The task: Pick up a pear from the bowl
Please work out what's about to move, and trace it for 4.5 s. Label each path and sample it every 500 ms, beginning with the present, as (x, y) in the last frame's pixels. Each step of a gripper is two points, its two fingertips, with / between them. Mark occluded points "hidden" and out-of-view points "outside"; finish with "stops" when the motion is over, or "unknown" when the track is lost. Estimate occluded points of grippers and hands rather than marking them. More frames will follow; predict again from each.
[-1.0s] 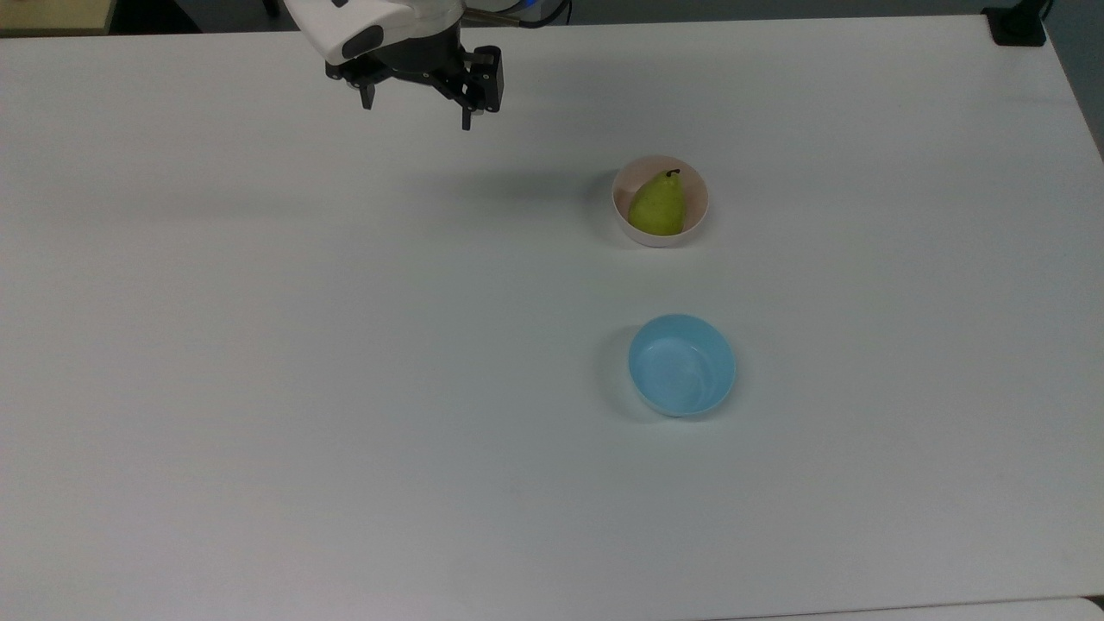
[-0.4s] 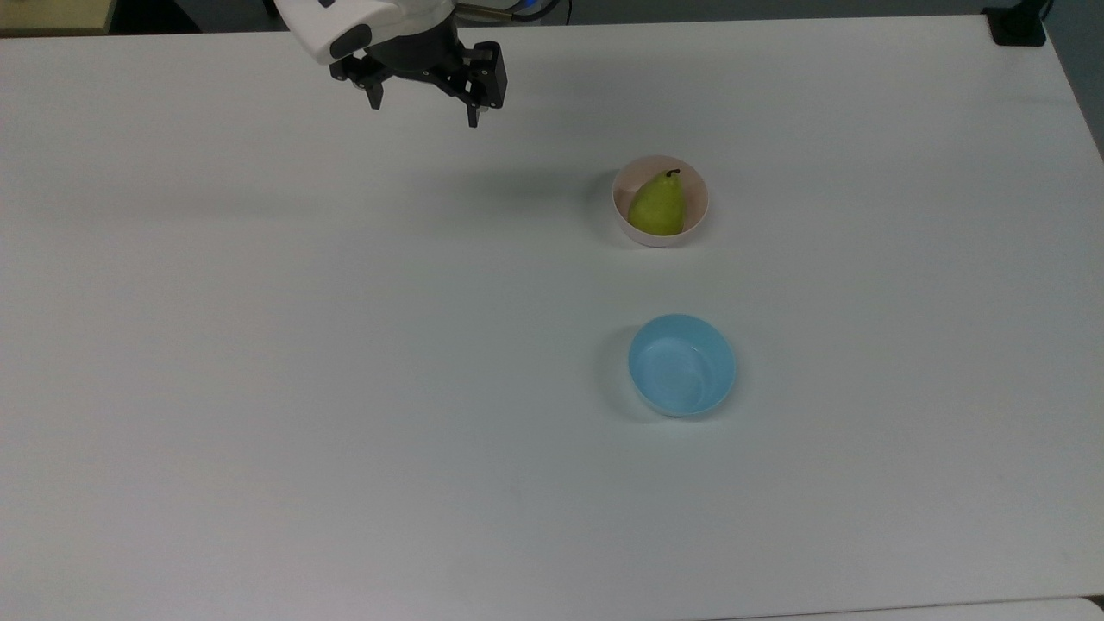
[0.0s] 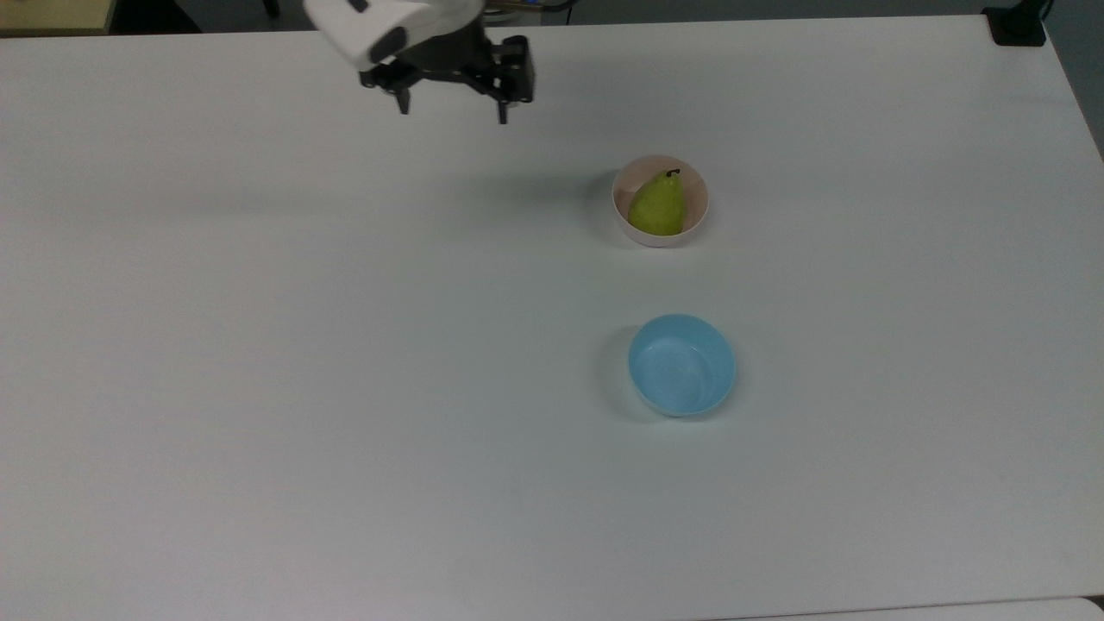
green pear: (657, 205) (657, 205) (657, 205) (657, 205) (658, 205) (658, 201) (593, 185) (471, 206) (469, 236) (469, 243)
gripper: (412, 108)/(499, 118) (554, 122)/(638, 114) (631, 185)/(703, 174) (640, 207)/(687, 199) (644, 206)/(685, 199) (642, 194)/(686, 187) (571, 173)/(620, 169) (445, 190)/(495, 189) (440, 230)/(487, 228) (417, 225)/(493, 223)

